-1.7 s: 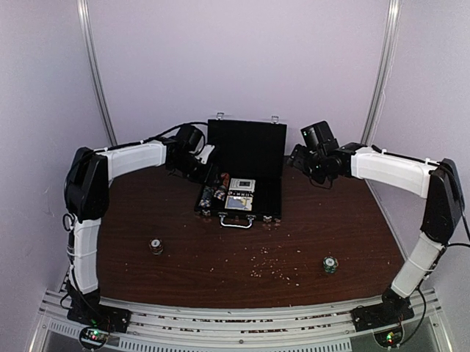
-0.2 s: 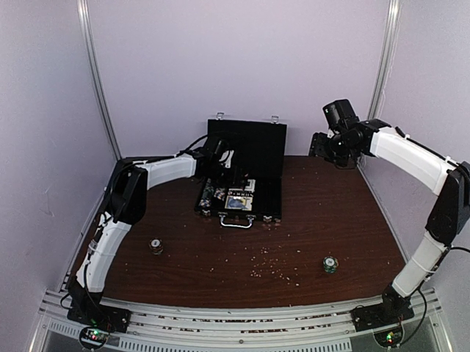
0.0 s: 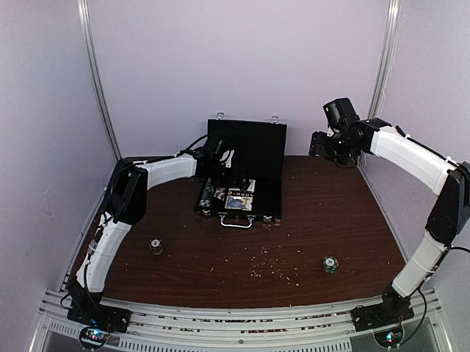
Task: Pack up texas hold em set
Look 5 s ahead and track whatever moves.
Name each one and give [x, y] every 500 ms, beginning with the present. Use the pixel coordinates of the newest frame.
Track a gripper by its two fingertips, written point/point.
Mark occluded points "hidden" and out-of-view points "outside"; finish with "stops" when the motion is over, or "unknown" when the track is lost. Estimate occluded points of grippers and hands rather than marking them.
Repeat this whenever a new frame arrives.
robot's left gripper: [233, 183]/[248, 182] [230, 175]/[246, 174] [194, 170]/[213, 168] [143, 228]/[167, 224] [148, 241]/[172, 238] [148, 245]/[167, 242] [150, 249]/[164, 248] [149, 252]/[163, 252] [151, 252]/[162, 252] [159, 235]/[171, 236] [201, 231]/[213, 233]
robot's right gripper: [311, 149]/[332, 155] [314, 155]/[336, 159] [308, 162]/[332, 164] [303, 177]/[326, 179] [302, 178]/[325, 180] [303, 178]/[325, 180] [302, 180]/[324, 182] [302, 180]/[324, 182] [302, 181]/[324, 183] [297, 178]/[318, 181] [265, 198]/[284, 204]

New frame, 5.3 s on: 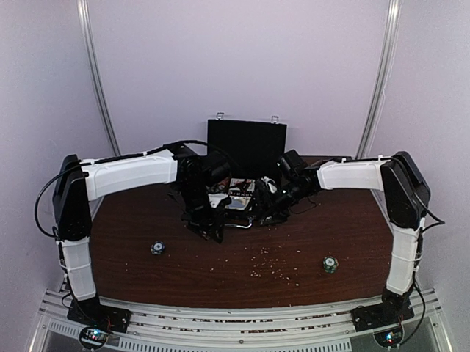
black poker chip: hidden hidden [210, 228] [210, 226] [213, 224] [215, 222] [214, 222] [224, 238] [247, 310] stops
black poker chip: hidden hidden [210, 229] [211, 227] [214, 225] [216, 223] [214, 223] [214, 230] [206, 275] stops
black poker chip: hidden hidden [211, 230] [211, 228] [215, 226] [216, 224] [215, 224] [218, 218] [220, 229] [223, 241] [223, 242]
black poker chip: hidden hidden [210, 228] [210, 227] [213, 224] [215, 223] [214, 222] [216, 216] [218, 224] [221, 223] [218, 230]
red poker chip: [205, 235] [207, 234] [212, 231] [212, 230] [216, 228] [218, 226] [216, 225] [219, 227] [221, 259] [216, 261] [217, 262]
robot's left gripper: [208, 239]/[220, 242] [208, 242]/[220, 244] [214, 235]/[225, 237] [215, 233]/[226, 235] [217, 231]/[228, 234] [220, 230]/[231, 233] [219, 229]/[230, 233] [219, 226]/[229, 228] [222, 228]/[231, 231] [224, 225]/[232, 227] [218, 234]/[227, 237]
robot's right gripper: [244, 214]/[260, 222] [233, 227]/[246, 238] [221, 218]/[231, 235] [220, 214]/[221, 234] [223, 213]/[222, 231] [222, 215]/[222, 231] [221, 215]/[223, 230] [220, 223]/[228, 232] [225, 236]/[233, 244] [234, 225]/[242, 234] [245, 216]/[253, 225]

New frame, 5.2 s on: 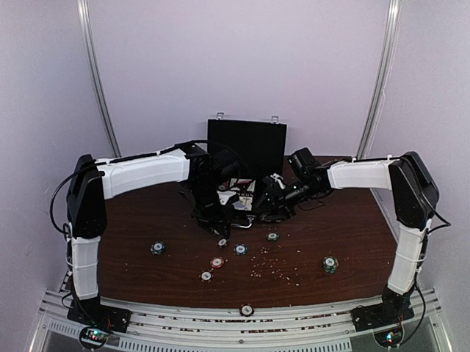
black poker chip: [217, 232] [209, 243] [206, 245] [205, 248] [205, 249] [206, 249] [201, 254] [193, 261] [189, 261] [188, 262] hidden
robot's left gripper: [219, 236]/[227, 238] [211, 246]/[220, 248] [208, 247]/[217, 249] [206, 251]/[214, 254] [205, 251]/[214, 253] [203, 248]/[217, 252] [201, 249]/[210, 252] [194, 251]/[204, 254] [181, 256]/[196, 259] [180, 260]/[197, 263] [180, 262]/[194, 266]
robot's right gripper: [253, 211]/[260, 219] [266, 212]/[275, 218] [275, 202]/[286, 206] [277, 200]/[289, 204] [278, 199]/[290, 202] [279, 195]/[292, 198] [282, 193]/[295, 196] stops

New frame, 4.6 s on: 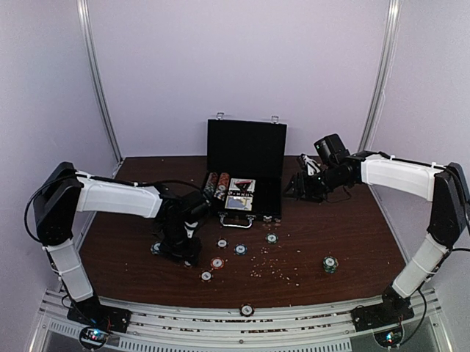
black poker chip: [188, 262] hidden hidden hidden hidden hidden [253, 192] [245, 182] [225, 184] [220, 193] hidden
robot's left gripper: [179, 261]/[196, 265] [180, 262]/[193, 266] [187, 251]/[198, 254] [232, 192]/[243, 194] [243, 189]/[253, 192] [244, 190]/[254, 192] [239, 191]/[255, 195] [195, 188]/[215, 186] [187, 193]/[199, 189] [192, 196]/[199, 194] [195, 200]/[200, 199]
robot's right gripper: [284, 194]/[297, 198] [284, 194]/[298, 197] [286, 191]/[299, 195] [263, 186]/[276, 193] [252, 180]/[262, 188] [246, 183]/[255, 189] [248, 188]/[250, 188] [247, 176]/[248, 176] [223, 182]/[224, 181] [217, 190]/[219, 189] [218, 194]/[219, 193]

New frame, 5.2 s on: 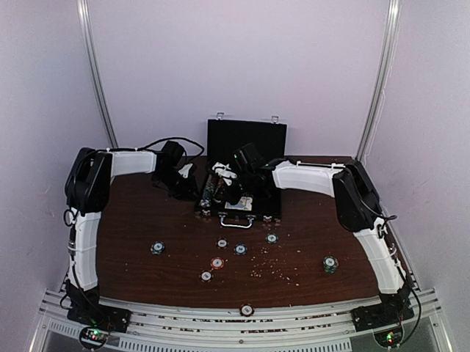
black poker case: [242, 172] [242, 172] [244, 173] [249, 176] [254, 177] stops
robot's left gripper: [196, 199]/[200, 199] [198, 199]/[199, 199] [199, 198]/[200, 198] [202, 198]/[203, 198] [208, 199]/[208, 199] [207, 199]/[208, 199] [203, 198]/[208, 200] [196, 185]/[207, 189] [166, 151]/[182, 155] [137, 164]/[163, 158] [164, 206]/[182, 203]
robot's right gripper: [217, 197]/[218, 195] [222, 195]/[223, 193] [223, 192]/[225, 191] [223, 193]/[224, 192] [225, 198]/[227, 196] [225, 197]/[229, 192] [229, 196]/[234, 188] [229, 177]/[240, 168] [250, 159]/[268, 154] [266, 165]/[295, 164] [267, 235]/[287, 227]

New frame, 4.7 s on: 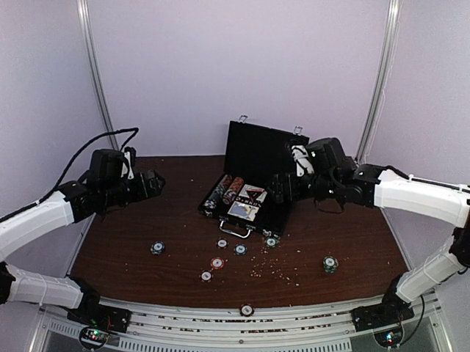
black poker chip: [247, 310] [247, 310] [247, 310] [247, 310] [247, 310] [247, 310] [247, 310] [245, 310] [242, 309] [241, 288] [245, 231]
robot's left gripper: [141, 189]/[164, 181] [185, 226]/[201, 226] [181, 232]/[196, 232] [179, 233]/[194, 236] [185, 228]/[199, 234] [185, 218]/[198, 226] [184, 217]/[196, 225] [183, 217]/[196, 225] [182, 216]/[195, 224] [180, 217]/[193, 224] [171, 209]/[185, 214]
robot's right gripper: [265, 188]/[291, 183] [275, 253]/[292, 248] [262, 279]/[276, 283] [241, 293]/[253, 300] [242, 300]/[255, 306] [244, 303]/[257, 310] [247, 306]/[260, 313] [241, 309]/[251, 314] [244, 311]/[247, 313] [246, 302]/[247, 302] [238, 211]/[238, 211]

